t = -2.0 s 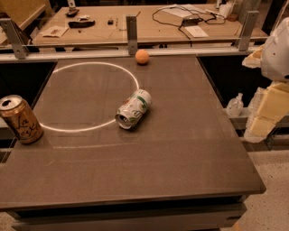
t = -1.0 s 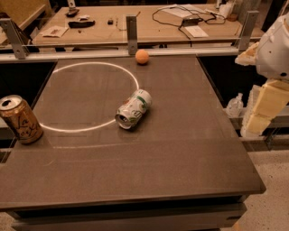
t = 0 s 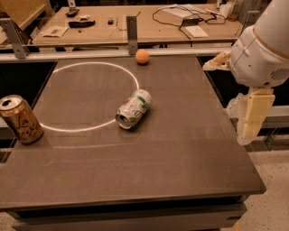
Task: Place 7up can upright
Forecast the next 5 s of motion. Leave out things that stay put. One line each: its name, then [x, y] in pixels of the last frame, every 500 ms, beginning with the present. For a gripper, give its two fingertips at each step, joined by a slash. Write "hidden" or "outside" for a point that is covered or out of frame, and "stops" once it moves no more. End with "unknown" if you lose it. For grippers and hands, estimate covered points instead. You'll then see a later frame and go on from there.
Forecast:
robot gripper with yellow fingers: [204, 68]/[242, 143] [194, 70]/[235, 142] [195, 67]/[232, 140] [186, 62]/[223, 130] [169, 55]/[212, 115] [151, 59]/[200, 107] [136, 67]/[184, 106] [127, 75]/[175, 113] [118, 81]/[169, 116] [111, 88]/[164, 119] [110, 95]/[159, 120]

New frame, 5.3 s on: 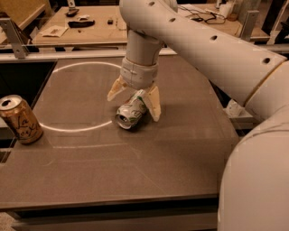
white and green 7up can: [134, 109] [135, 108] [135, 106] [143, 97] [151, 90] [152, 90] [153, 92] [153, 94] [154, 97] [155, 98] [156, 100]
robot gripper with yellow fingers: [108, 99]/[156, 120] [116, 102]/[151, 118] [123, 104]/[146, 116] [131, 94]/[154, 109] [140, 86]/[156, 105] [143, 83]/[155, 106] [145, 83]/[154, 108] [147, 86]/[153, 111] [149, 88]/[152, 114] [150, 90]/[150, 112] [151, 94]/[149, 113]

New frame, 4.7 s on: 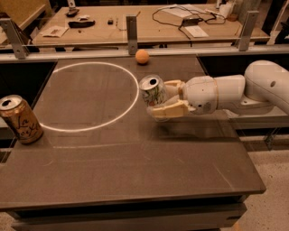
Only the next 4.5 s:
white and green 7up can: [156, 98] [156, 102] [155, 105] [154, 108] [153, 111] [153, 111] [154, 111] [154, 112] [162, 114] [161, 113]
robot gripper with yellow fingers: [150, 91]/[149, 112] [151, 95]/[148, 114] [151, 98]/[147, 117] [150, 100]/[145, 120] [149, 103]/[144, 122] [149, 103]/[143, 123] [150, 102]/[144, 123] [152, 96]/[146, 134] [158, 88]/[150, 144] [159, 84]/[153, 140]

